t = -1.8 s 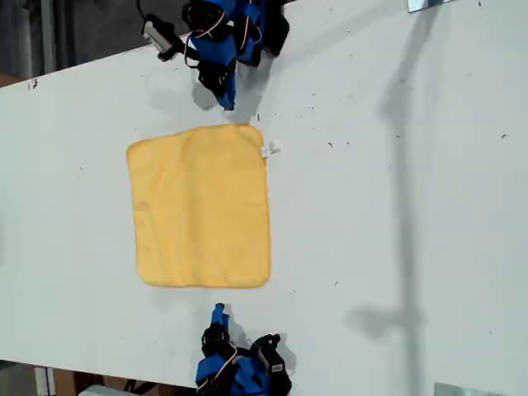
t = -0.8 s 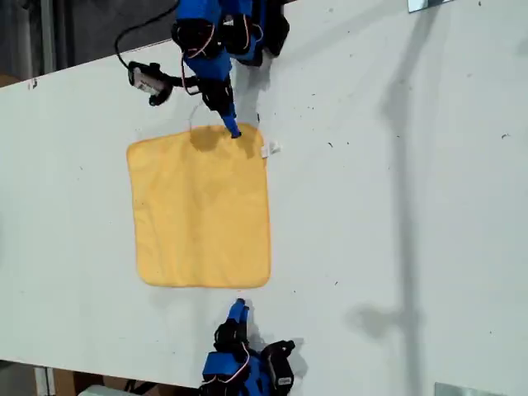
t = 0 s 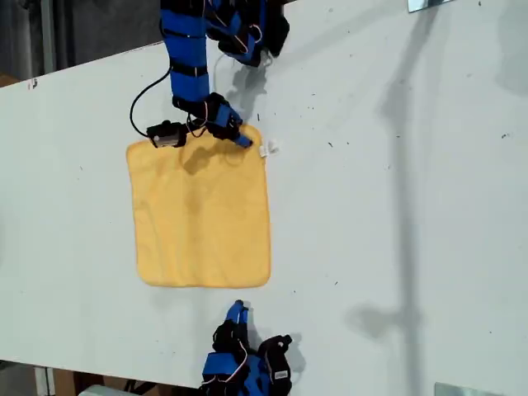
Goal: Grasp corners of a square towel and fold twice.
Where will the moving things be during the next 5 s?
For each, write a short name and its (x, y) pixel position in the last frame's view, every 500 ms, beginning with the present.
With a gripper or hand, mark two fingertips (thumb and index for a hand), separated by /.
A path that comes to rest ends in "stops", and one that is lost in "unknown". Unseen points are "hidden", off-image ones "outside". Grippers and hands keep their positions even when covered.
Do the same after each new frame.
yellow square towel: (200, 208) (199, 204) (199, 202) (199, 202) (205, 201) (233, 196) (252, 192) (232, 191) (195, 191) (187, 201) (188, 197)
left gripper: (239, 301)/(246, 309) (248, 290)/(253, 299) (253, 271)/(258, 283) (256, 262)/(259, 273) (262, 266)/(264, 272) (289, 272)/(291, 278) (301, 271)/(302, 276) (248, 269)/(249, 274) (162, 269)/(163, 274) (149, 275)/(152, 280) (147, 274)/(151, 279)
right gripper: (250, 145)/(246, 134) (244, 132)/(243, 127) (242, 127)/(241, 124) (242, 127)/(241, 124) (252, 127)/(250, 123) (283, 120)/(282, 115) (298, 114)/(297, 109) (249, 114)/(249, 110) (167, 118)/(168, 114) (162, 137)/(159, 129) (157, 136)/(156, 130)
hand on the left: outside outside outside outside outside outside outside outside outside (496, 316)/(488, 334) (520, 297)/(504, 317)
hand on the right: outside outside outside outside outside outside outside outside outside (483, 49)/(464, 31) (500, 52)/(482, 31)

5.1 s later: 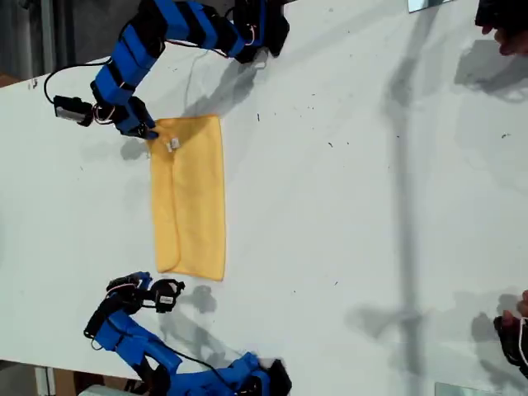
yellow square towel: (188, 196) (188, 196) (188, 196) (189, 197) (188, 197) (189, 197) (196, 195) (201, 195) stops
left gripper: (147, 274)/(151, 279) (158, 266)/(158, 276) (165, 259)/(163, 273) (166, 262)/(164, 271) (161, 262)/(162, 269) (161, 266)/(162, 272) (185, 263)/(185, 270) (198, 270)/(200, 276) (206, 270)/(208, 279) (206, 264)/(207, 284) (201, 271)/(205, 295)
right gripper: (157, 135)/(155, 130) (159, 138)/(157, 129) (160, 140)/(158, 129) (162, 140)/(159, 132) (159, 141)/(157, 135) (160, 134)/(159, 128) (179, 124)/(178, 119) (195, 125)/(194, 120) (199, 129)/(198, 121) (203, 135)/(201, 118) (202, 135)/(200, 112)
hand on the left: (524, 295)/(506, 314) (520, 282)/(493, 306) (514, 274)/(485, 300) (514, 273)/(498, 295) outside outside outside outside outside outside outside
hand on the right: (502, 52)/(484, 31) (506, 55)/(487, 35) (508, 57)/(489, 37) (511, 54)/(493, 34) (517, 41)/(507, 28) outside outside outside outside outside outside

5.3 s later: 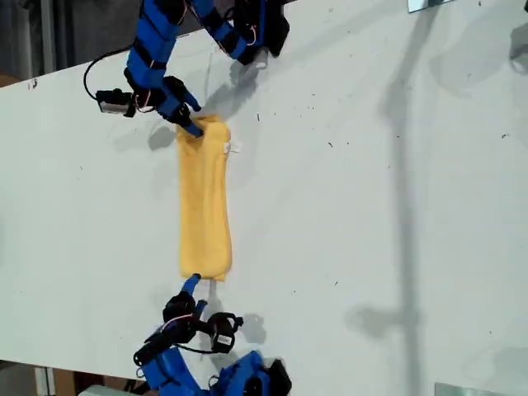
yellow square towel: (204, 198) (203, 192) (200, 174) (198, 178) (198, 199) (200, 206) (200, 209) stops
left gripper: (197, 276)/(204, 302) (204, 298)/(214, 318) (209, 299)/(221, 315) (211, 300)/(223, 315) (209, 301)/(223, 317) (209, 301)/(223, 317) (209, 301)/(223, 317) (209, 301)/(223, 317) (209, 301)/(223, 317) (209, 301)/(223, 317) (214, 301)/(224, 315)
right gripper: (201, 134)/(199, 109) (203, 130)/(200, 110) (194, 115)/(191, 104) (183, 138)/(179, 128) (184, 194)/(181, 188) (188, 219)/(186, 212) (190, 227)/(187, 216) (192, 231)/(187, 215) (189, 219)/(184, 203) (191, 175)/(190, 162) (205, 128)/(206, 118)

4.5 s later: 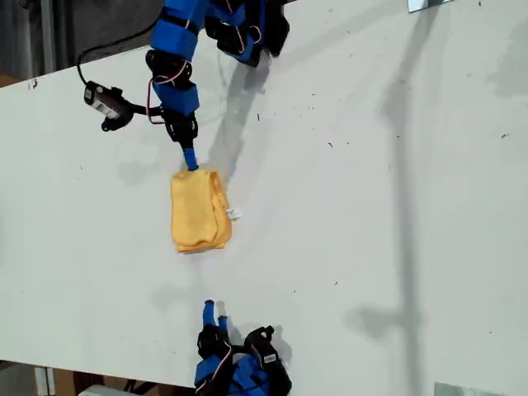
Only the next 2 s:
left gripper: (209, 301)/(223, 317) (215, 301)/(224, 315) stops
right gripper: (193, 169)/(192, 157) (206, 125)/(207, 115) (215, 117)/(217, 107) (223, 111)/(227, 102) (223, 111)/(227, 103)

